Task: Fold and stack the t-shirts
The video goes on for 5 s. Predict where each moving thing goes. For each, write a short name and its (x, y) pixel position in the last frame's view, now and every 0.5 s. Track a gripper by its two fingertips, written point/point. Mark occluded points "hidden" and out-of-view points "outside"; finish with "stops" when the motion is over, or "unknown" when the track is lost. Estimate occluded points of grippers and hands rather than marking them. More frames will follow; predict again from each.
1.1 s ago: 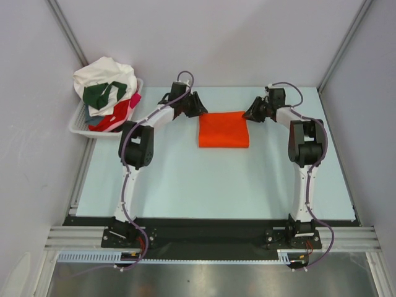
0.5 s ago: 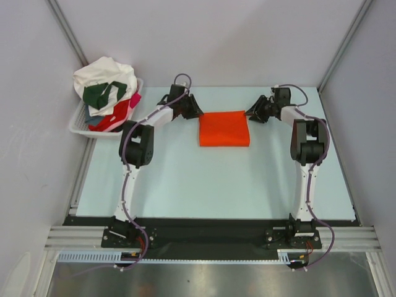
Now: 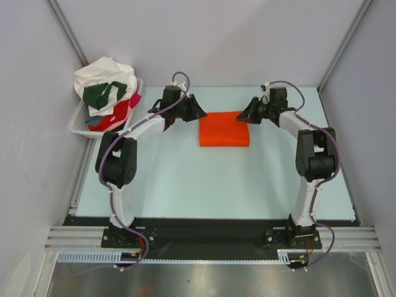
folded orange t-shirt: (224, 129) (224, 130) (224, 130) (224, 130) (236, 128) (264, 124) (281, 124) (281, 124) (281, 124) (284, 125) (285, 126)
robot's left gripper: (204, 117)/(207, 116) (211, 138)/(213, 137) (199, 140)/(205, 138) (188, 132)/(197, 129) (187, 134)/(196, 132) (191, 128)/(199, 127) (192, 135)/(200, 133) (187, 136)/(195, 135) (184, 140)/(193, 139) stops
robot's right gripper: (237, 119)/(237, 119) (231, 139)/(231, 139) (244, 132)/(246, 136) (247, 120)/(252, 125) (244, 127)/(245, 128) (284, 126)/(284, 126) (298, 116)/(308, 123) (255, 115)/(264, 117) (250, 123)/(252, 123) (257, 133)/(259, 133) (250, 141)/(255, 141)

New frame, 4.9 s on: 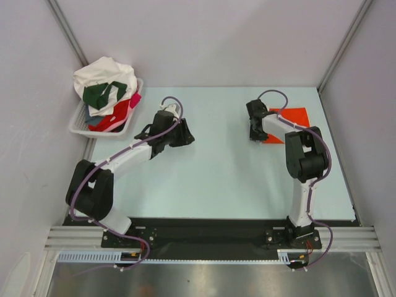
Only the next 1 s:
robot's left gripper: (186, 140)/(194, 139) (170, 158)/(187, 157) (160, 170)/(178, 170)
robot's right gripper: (256, 140)/(260, 140) (233, 147)/(253, 145) (246, 173)/(265, 174)

